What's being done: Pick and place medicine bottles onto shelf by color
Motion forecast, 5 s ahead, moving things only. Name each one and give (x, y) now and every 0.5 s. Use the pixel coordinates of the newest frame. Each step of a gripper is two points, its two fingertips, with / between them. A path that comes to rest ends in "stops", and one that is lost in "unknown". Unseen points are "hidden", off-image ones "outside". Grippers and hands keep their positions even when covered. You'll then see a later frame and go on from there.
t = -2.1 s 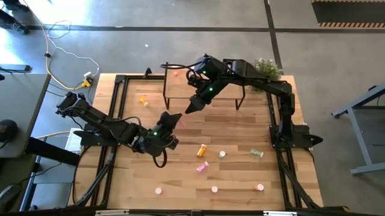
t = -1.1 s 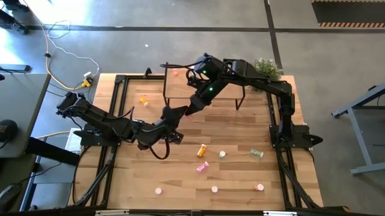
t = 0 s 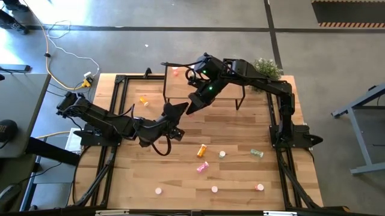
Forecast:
pink medicine bottle with white cap: (189, 112) (189, 104) (189, 96) (187, 83) (183, 62) (180, 57) (176, 53) (173, 51) (171, 65) (175, 76) (178, 79)
robot's left gripper: (189, 104)/(188, 106) (186, 101)/(186, 105) (183, 100)/(184, 105) (171, 83)/(175, 89) (158, 63)/(165, 70) (156, 64)/(165, 68) (153, 63)/(162, 67) (144, 62)/(153, 66) (143, 71)/(151, 75) (144, 77)/(151, 81) (144, 77)/(151, 82)
robot's right gripper: (188, 114)/(190, 113) (187, 113)/(189, 112) (189, 106)/(191, 105) (190, 92)/(192, 90) (184, 69)/(185, 66) (179, 38)/(180, 34) (179, 37)/(180, 34) (171, 60)/(172, 56) (170, 69)/(171, 66) (173, 78)/(175, 76) (176, 82)/(178, 80)

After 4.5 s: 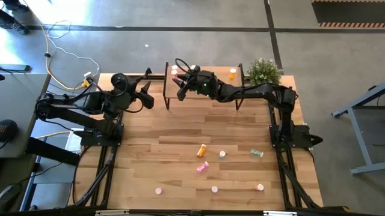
robot's right gripper: (173, 78)/(175, 76) (176, 82)/(178, 80) (175, 86)/(177, 84) (172, 84)/(175, 82) (173, 84)/(175, 81) (173, 85)/(175, 83) (173, 86)/(175, 83) (173, 88)/(177, 83) (173, 85)/(178, 80) (176, 92)/(181, 87) (177, 96)/(180, 91)

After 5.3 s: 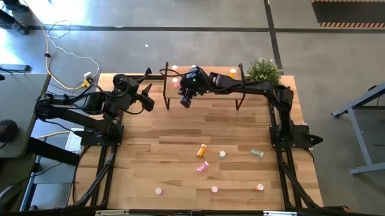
robot's left gripper: (145, 79)/(152, 84) (144, 77)/(151, 82) (142, 74)/(149, 78) (141, 72)/(148, 76) (141, 71)/(148, 75) (141, 72)/(148, 76) (152, 82)/(158, 88) (157, 99)/(160, 105) (158, 109)/(159, 115) stops
robot's right gripper: (178, 93)/(179, 90) (177, 89)/(177, 89) (178, 85)/(178, 85) (177, 85)/(177, 85) (176, 83)/(176, 83) (178, 83)/(178, 83) (183, 81)/(183, 81) (190, 108)/(190, 108) (205, 122)/(205, 122) (218, 126)/(218, 126) (214, 128)/(216, 127)

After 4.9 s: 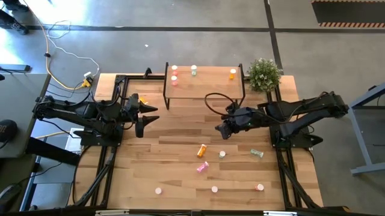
robot's right gripper: (215, 128)/(216, 128) (208, 132)/(212, 131) (198, 138)/(202, 137) (194, 143)/(199, 144) (195, 151)/(201, 153) (198, 151)/(203, 153) (200, 150)/(204, 153) (199, 148)/(204, 151) (201, 151)/(203, 152) (198, 148)/(200, 149) (197, 132)/(199, 132)

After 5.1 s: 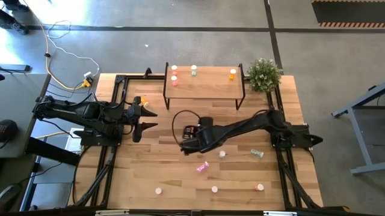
orange medicine bottle with white cap: hidden hidden (251, 65) (271, 60) (266, 74) (243, 89) (235, 90) (232, 88) (231, 86) stops
robot's left gripper: (158, 116)/(158, 124) (158, 115)/(159, 123) (157, 105)/(159, 113) (152, 91)/(156, 97) (149, 88)/(154, 93) stops
robot's right gripper: (198, 128)/(201, 128) (220, 93)/(223, 93) (248, 65)/(251, 65) (274, 54)/(277, 53) (261, 77)/(264, 76) (238, 90)/(240, 90) (228, 94)/(231, 94) (227, 87)/(230, 87) (228, 83)/(231, 83) stops

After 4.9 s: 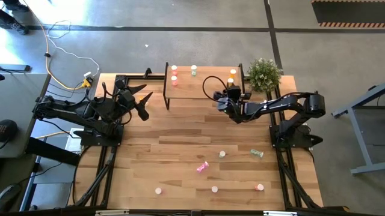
robot's right gripper: (228, 83)/(230, 83) (225, 84)/(231, 84) (226, 82)/(232, 82) (225, 82)/(230, 82) (225, 82)/(231, 82) (226, 80)/(231, 80) (226, 77)/(232, 78) (227, 74)/(232, 75) (229, 64)/(235, 64) (226, 57)/(232, 54) (222, 65)/(227, 63)

